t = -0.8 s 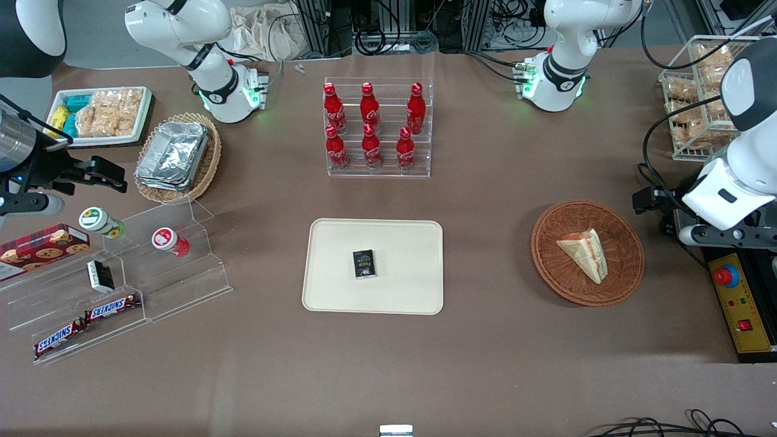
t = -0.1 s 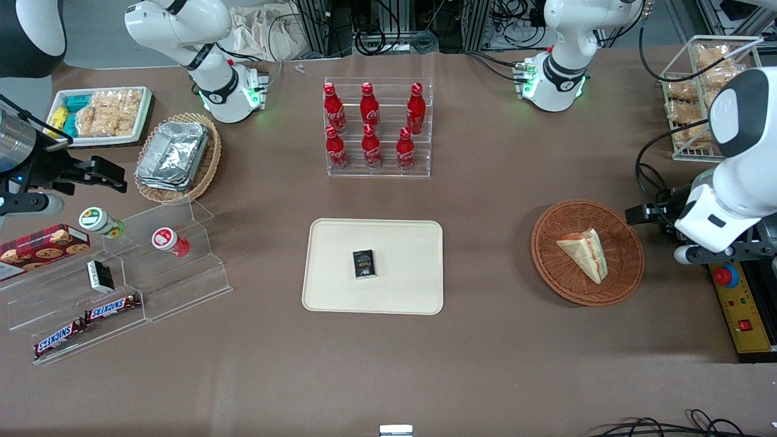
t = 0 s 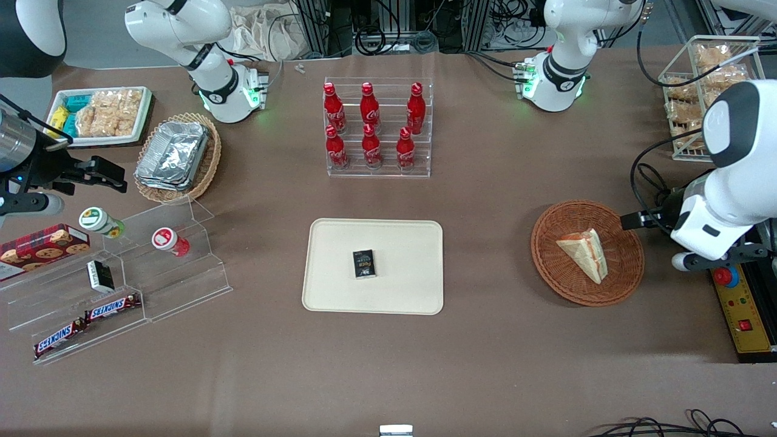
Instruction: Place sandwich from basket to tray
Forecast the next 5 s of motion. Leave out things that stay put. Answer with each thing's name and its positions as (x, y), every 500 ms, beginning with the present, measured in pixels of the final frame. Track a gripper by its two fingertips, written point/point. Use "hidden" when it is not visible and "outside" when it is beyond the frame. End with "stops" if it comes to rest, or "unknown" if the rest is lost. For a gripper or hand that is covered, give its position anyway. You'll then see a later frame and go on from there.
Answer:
wrapped triangular sandwich: (585, 254) (585, 254) (585, 254) (585, 254) (587, 254) (600, 256) (581, 259) (543, 263) hidden hidden hidden
gripper: (627, 232)/(669, 224) (612, 259)/(640, 235) (593, 261)/(615, 237) (581, 259)/(602, 236) (579, 256)/(595, 238) (592, 259)/(599, 249) (607, 250)/(613, 243) (499, 262)/(507, 259) (439, 274)/(446, 273) (426, 267)/(432, 266) (412, 268)/(437, 264)

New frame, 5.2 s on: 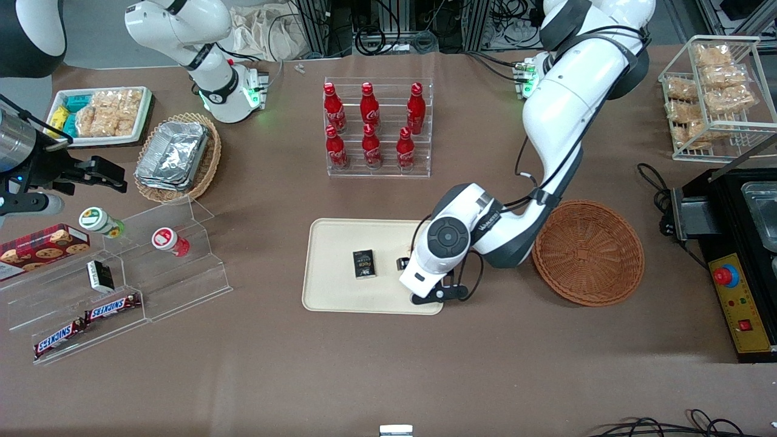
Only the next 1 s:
gripper: (410, 272)/(442, 266) (493, 270)/(531, 257) (605, 240)/(649, 231)

